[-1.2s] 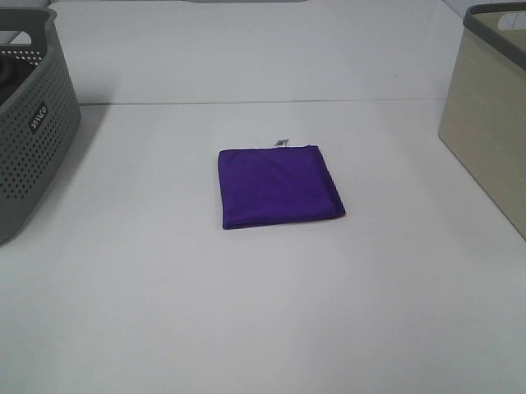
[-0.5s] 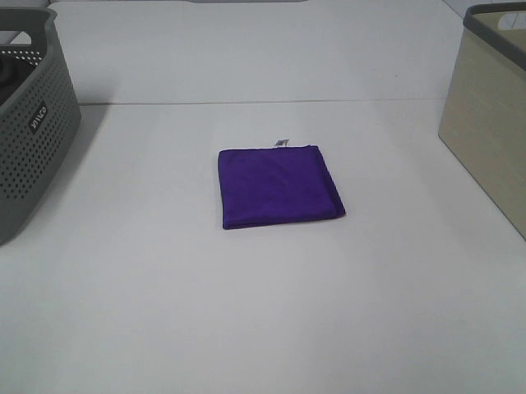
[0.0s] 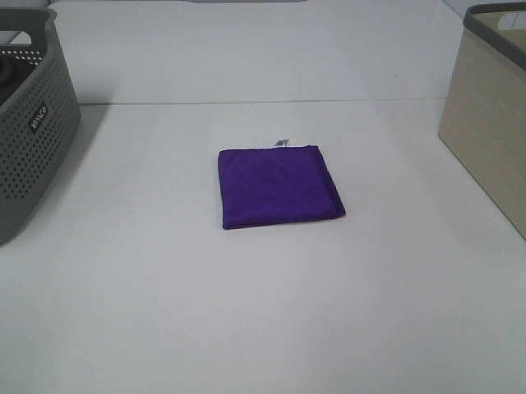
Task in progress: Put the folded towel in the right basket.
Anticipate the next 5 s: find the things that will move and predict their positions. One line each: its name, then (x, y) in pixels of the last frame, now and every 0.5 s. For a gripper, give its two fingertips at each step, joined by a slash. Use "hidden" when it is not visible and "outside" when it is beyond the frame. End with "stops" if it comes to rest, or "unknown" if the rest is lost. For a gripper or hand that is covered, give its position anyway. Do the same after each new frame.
black robot gripper: outside outside outside outside outside outside outside (420, 113)/(483, 138) (337, 127)/(394, 147) (322, 157)/(373, 175) (317, 161)/(366, 180)

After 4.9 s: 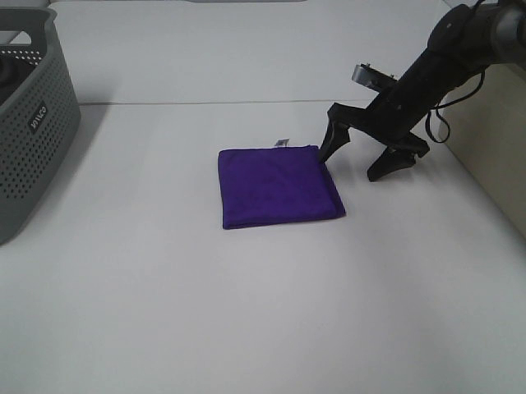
folded purple towel: (279, 186) (279, 186) (225, 196) (228, 177) (268, 98) hidden hidden hidden hidden hidden hidden
black robot gripper: (321, 161)/(371, 180) (304, 162)/(353, 179) (244, 185)/(256, 185) (240, 164)/(246, 162) (253, 76)/(260, 73) outside outside outside outside outside outside

